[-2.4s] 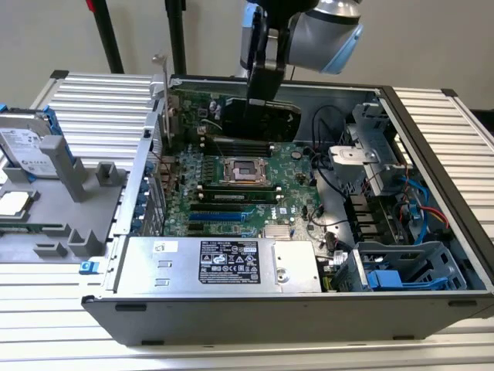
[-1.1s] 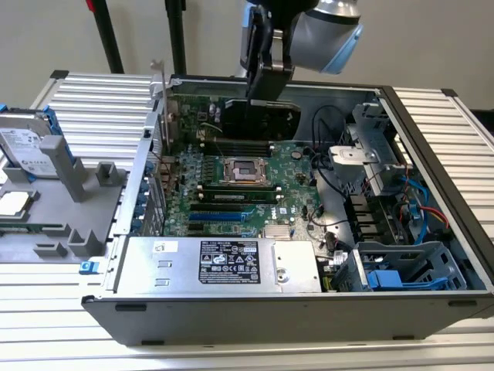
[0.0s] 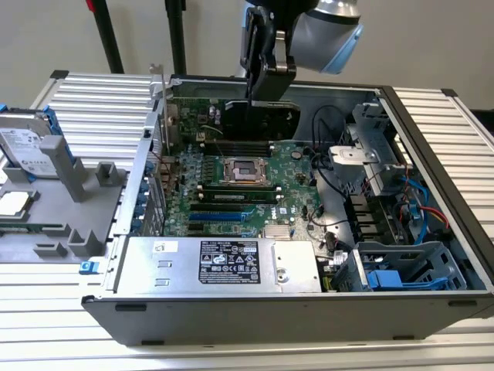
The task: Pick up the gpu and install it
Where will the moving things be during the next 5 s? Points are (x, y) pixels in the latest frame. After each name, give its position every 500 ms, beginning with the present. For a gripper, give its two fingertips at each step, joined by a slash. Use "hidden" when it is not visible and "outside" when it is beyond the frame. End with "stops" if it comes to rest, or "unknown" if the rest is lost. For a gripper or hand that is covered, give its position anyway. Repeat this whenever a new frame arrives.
graphics card with black cooler: (231, 118) (232, 121) (233, 123) (235, 125) (237, 127) (239, 129) (241, 131) (242, 133) (242, 133) (242, 136) (241, 138)
gripper: (252, 113)/(252, 113) (252, 115)/(252, 115) (253, 117)/(253, 117) (255, 119)/(255, 119) (257, 121)/(257, 121) (262, 123)/(262, 123) (262, 126)/(262, 126) (262, 127)/(262, 127) (262, 128)/(262, 128) (261, 131)/(261, 131) (261, 133)/(261, 133)

